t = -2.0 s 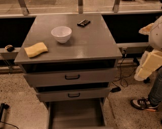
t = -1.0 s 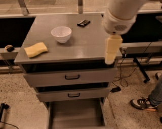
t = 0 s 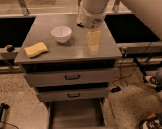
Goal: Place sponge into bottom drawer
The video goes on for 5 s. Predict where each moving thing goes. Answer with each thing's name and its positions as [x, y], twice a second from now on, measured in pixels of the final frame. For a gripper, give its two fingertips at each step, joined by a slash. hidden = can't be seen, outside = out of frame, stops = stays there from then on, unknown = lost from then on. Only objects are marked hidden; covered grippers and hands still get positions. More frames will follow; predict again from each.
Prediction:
yellow sponge: [36, 50] [36, 50] [36, 50] [36, 50] [36, 50] [36, 50] [36, 50] [36, 50] [37, 50] [39, 50] [44, 48]
robot gripper: [94, 53]/[77, 21] [78, 49]/[61, 16] [55, 45]/[38, 12] [40, 53]/[25, 22] [28, 59]/[14, 34] [28, 61]/[14, 37] [33, 61]/[22, 38] [34, 61]/[25, 42] [32, 59]/[27, 48] [35, 58]/[29, 48] [39, 56]/[34, 46]

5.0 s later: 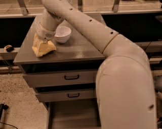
yellow sponge: [44, 48] [52, 55] [60, 62] [66, 70] [67, 78] [74, 87] [76, 89] [81, 94] [88, 101] [89, 103] [89, 106]
robot gripper: [39, 56]/[34, 46] [45, 62]/[42, 53] [51, 69]/[49, 60] [56, 75]/[55, 67] [59, 83]/[58, 74] [68, 91]/[66, 83] [70, 94]/[68, 86] [76, 98]/[75, 90] [84, 106]/[83, 96] [85, 108]/[83, 99] [85, 111]/[84, 103]

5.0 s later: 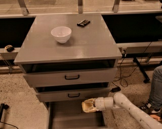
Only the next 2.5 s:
yellow sponge: [89, 106] [88, 110] [86, 114] [85, 118] [84, 119] [80, 121]
robot gripper: [85, 111]/[84, 103] [85, 115]/[83, 107] [83, 119]/[82, 111] [81, 122]/[80, 115] [80, 124]/[79, 116] [81, 127]/[80, 111]

